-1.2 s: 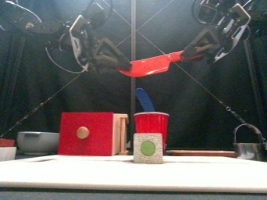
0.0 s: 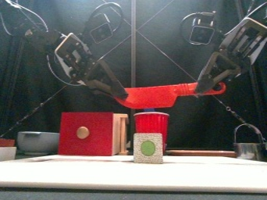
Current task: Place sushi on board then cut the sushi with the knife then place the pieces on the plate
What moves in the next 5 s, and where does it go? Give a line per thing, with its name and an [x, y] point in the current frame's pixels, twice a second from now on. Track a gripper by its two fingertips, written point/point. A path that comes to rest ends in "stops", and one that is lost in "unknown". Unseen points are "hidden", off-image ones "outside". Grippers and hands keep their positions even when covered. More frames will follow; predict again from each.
red plastic knife: [165, 96] [168, 112] [173, 120] [176, 125] [178, 131] [179, 136] [180, 140] [180, 130] [180, 117] [180, 114] [178, 117]
robot's left gripper: [126, 96]/[125, 94] [128, 117]/[127, 115] [134, 119]/[132, 119] [136, 124]/[135, 124] [136, 131]/[134, 132] [134, 135]/[132, 136] [133, 140]/[130, 141] [134, 136]/[132, 137] [137, 117]/[134, 117] [136, 116]/[132, 117] [131, 117]/[127, 118]
robot's right gripper: [205, 85]/[201, 90] [205, 99]/[201, 105] [210, 105]/[205, 110] [212, 106]/[207, 111] [218, 119]/[213, 124] [221, 125]/[215, 129] [225, 131]/[219, 135] [222, 124]/[216, 128] [220, 93]/[214, 99] [222, 92]/[215, 98] [216, 92]/[210, 99]

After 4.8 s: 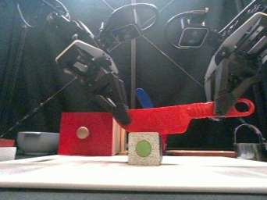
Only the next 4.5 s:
red plastic knife: [179, 117] [176, 117] [176, 126] [176, 135] [176, 114] [177, 109] [178, 120] [180, 114] [182, 94] [185, 73]
robot's left gripper: [133, 118]/[130, 119] [130, 118]/[126, 118] [128, 129]/[124, 130] [125, 133]/[121, 134] [129, 106]/[125, 106] [126, 109]/[120, 109] [124, 116]/[119, 115] [120, 133]/[114, 133] [130, 74]/[125, 72] [140, 73]/[129, 69]
robot's right gripper: [219, 95]/[212, 101] [217, 95]/[210, 101] [220, 116]/[213, 121] [220, 115]/[212, 121] [218, 84]/[210, 92] [225, 83]/[216, 91] [226, 91]/[217, 99] [224, 108]/[215, 115] [232, 51]/[223, 62] [223, 63]/[217, 71]

